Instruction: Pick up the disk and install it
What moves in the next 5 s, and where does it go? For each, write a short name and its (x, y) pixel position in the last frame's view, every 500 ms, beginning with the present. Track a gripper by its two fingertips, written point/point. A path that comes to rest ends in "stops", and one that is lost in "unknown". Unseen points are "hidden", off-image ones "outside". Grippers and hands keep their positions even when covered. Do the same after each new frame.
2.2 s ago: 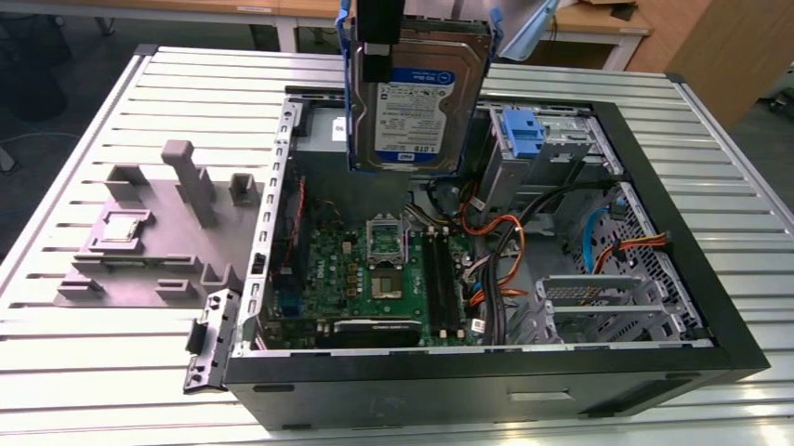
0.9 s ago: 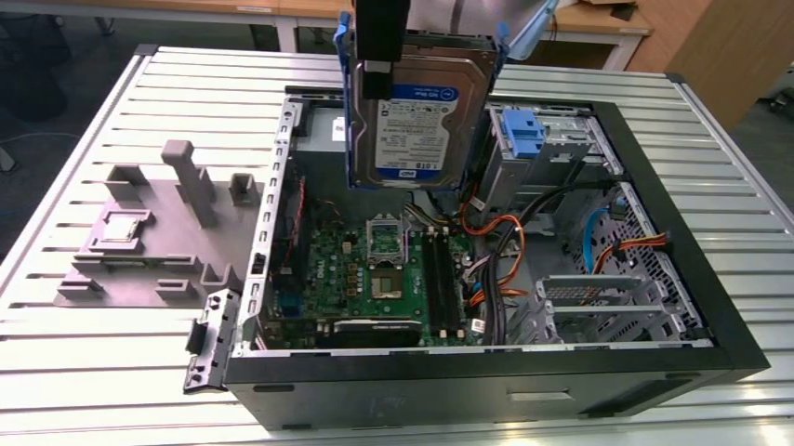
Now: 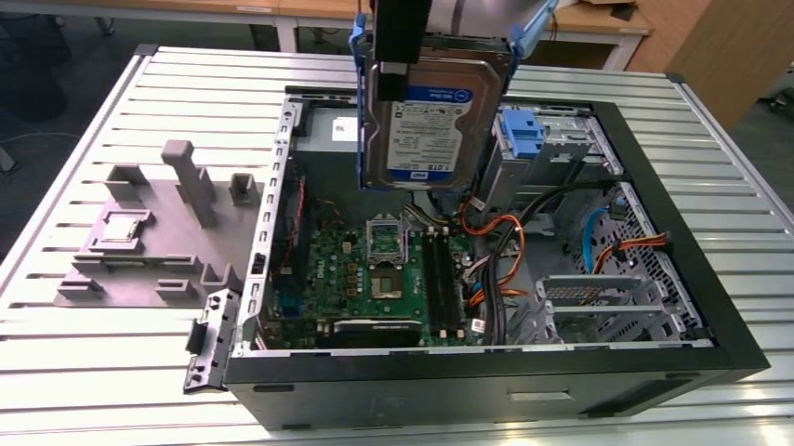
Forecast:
hard disk in blue caddy: (433, 114) (445, 116) (455, 118) (456, 121) (459, 128) (462, 136) (465, 143) (472, 148) (480, 152) (488, 156) (495, 157)
gripper: (395, 99)/(395, 78) (411, 99)/(411, 78) (419, 101)/(418, 80) (420, 104)/(419, 83) (421, 111)/(420, 89) (423, 119)/(421, 96) (425, 128)/(424, 104) (428, 134)/(426, 110) (434, 139)/(432, 115) (449, 142)/(446, 117) (463, 143)/(459, 119)

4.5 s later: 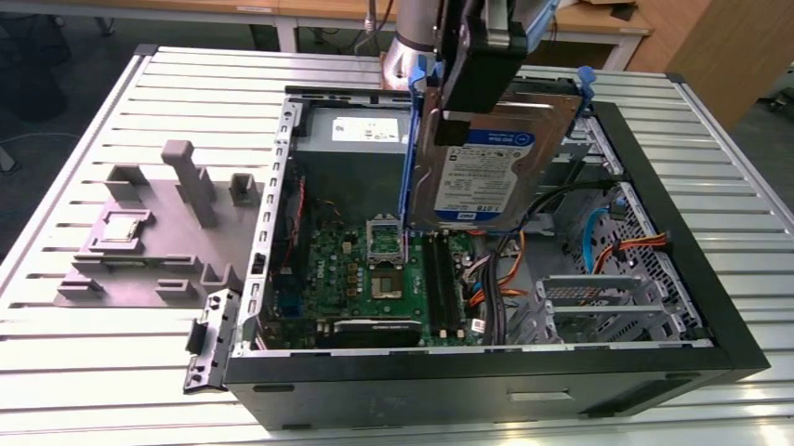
hard disk in blue caddy: (488, 156) (495, 157) (502, 158) (505, 159) (506, 161) (511, 165) (518, 170) (532, 172) (546, 174) (560, 176) (566, 179)
gripper: (449, 142)/(446, 117) (463, 143)/(459, 119) (468, 144)/(464, 120) (468, 144)/(464, 120) (469, 146)/(465, 121) (472, 154)/(467, 129) (482, 157)/(477, 132) (498, 159)/(492, 134) (513, 161)/(506, 136) (528, 162)/(520, 137) (536, 165)/(528, 140)

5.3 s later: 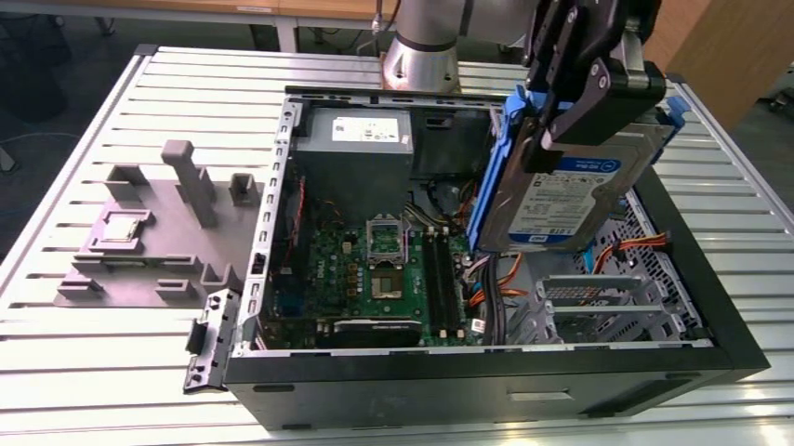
hard disk in blue caddy: (569, 182) (576, 188) (586, 193) (598, 196) (608, 199) (615, 203) (625, 208) (635, 212) (645, 216) (650, 222) (655, 227)
gripper: (539, 170)/(530, 145) (545, 177)/(536, 151) (558, 181)/(549, 154) (574, 182)/(564, 156) (584, 185)/(573, 159) (590, 191)/(578, 164) (598, 197)/(586, 169) (612, 200)/(599, 173) (625, 204)/(612, 176) (630, 210)/(616, 183) (635, 216)/(621, 188)

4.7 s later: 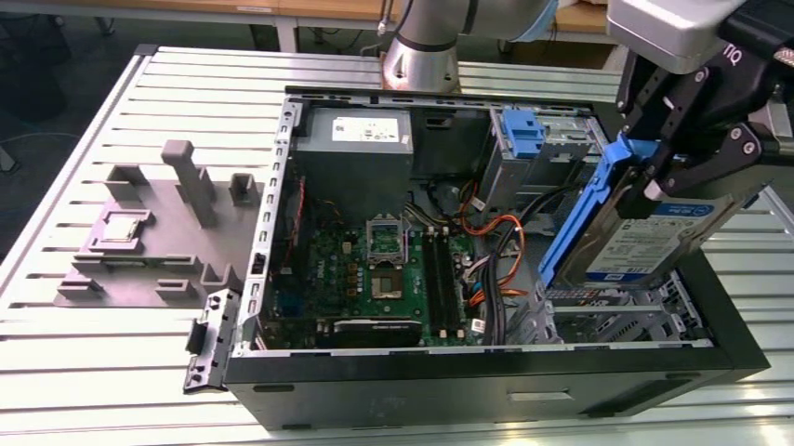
hard disk in blue caddy: (653, 224) (656, 229) (660, 232) (659, 235) (658, 238) (657, 240) stops
gripper: (633, 213)/(618, 185) (637, 218)/(622, 190) (640, 221)/(626, 194) (640, 225)/(625, 197) (638, 228)/(624, 200) (637, 230)/(623, 203) stops

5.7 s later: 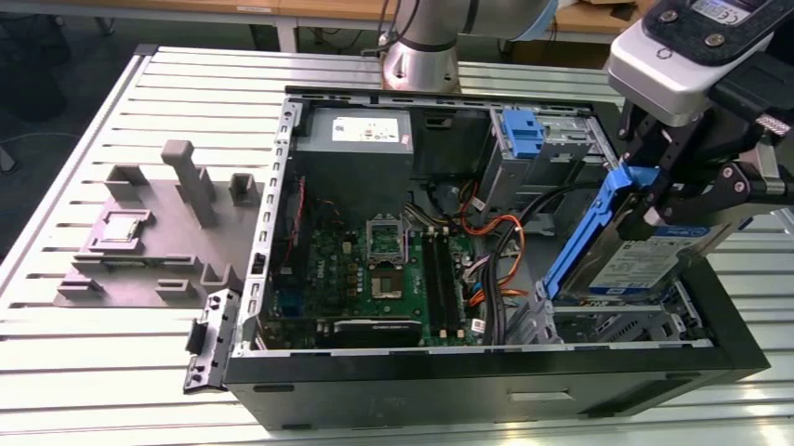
gripper: (631, 234)/(618, 206) (630, 234)/(617, 207) (628, 236)/(615, 208) (626, 238)/(614, 210) (624, 241)/(612, 213) (623, 243)/(610, 215) (623, 243)/(610, 215) stops

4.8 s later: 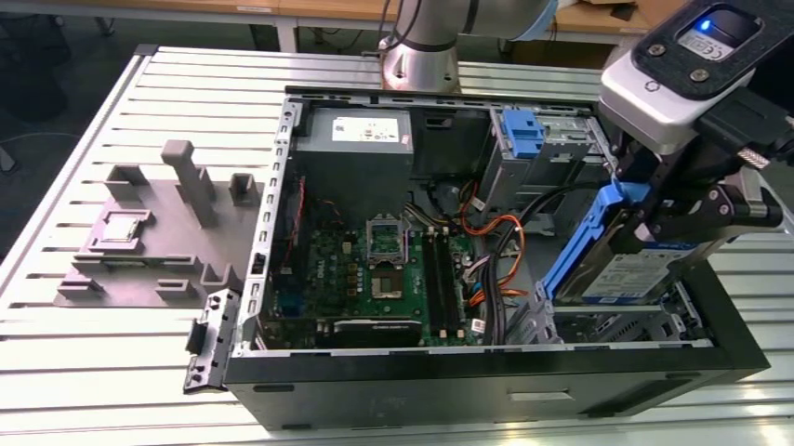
hard disk in blue caddy: (645, 254) (644, 256) (642, 257) (640, 259) (637, 260) (636, 262) (634, 264) (633, 265) (631, 267) stops
gripper: (623, 248)/(611, 220) (622, 250)/(610, 223) (620, 253)/(608, 225) (618, 255)/(606, 227) (616, 257)/(605, 230) (615, 259)/(603, 232) (613, 261)/(601, 234) (611, 263)/(600, 236) (609, 265)/(598, 238) stops

